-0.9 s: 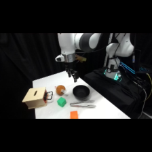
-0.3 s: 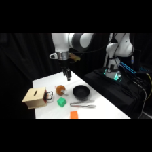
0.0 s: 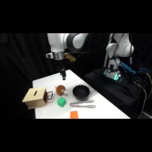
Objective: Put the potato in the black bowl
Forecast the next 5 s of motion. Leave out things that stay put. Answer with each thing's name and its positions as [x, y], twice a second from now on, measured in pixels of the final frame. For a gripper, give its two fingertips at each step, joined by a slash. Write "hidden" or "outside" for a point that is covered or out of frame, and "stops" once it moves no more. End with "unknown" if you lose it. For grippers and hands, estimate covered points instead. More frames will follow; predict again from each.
brown plush potato: [61, 90] [61, 90] [61, 90] [61, 91] [60, 91] [59, 90] [61, 85] [67, 79] [76, 81] [83, 83] [83, 87]
gripper: [61, 74]/[64, 80] [60, 79]/[61, 85] [61, 84]/[61, 90] [61, 87]/[61, 92] [60, 90]/[60, 91] [60, 89]/[60, 90] [60, 83]/[60, 84] [67, 78]/[67, 79] [79, 78]/[80, 79] [84, 82]/[85, 83] [83, 84]/[85, 87]

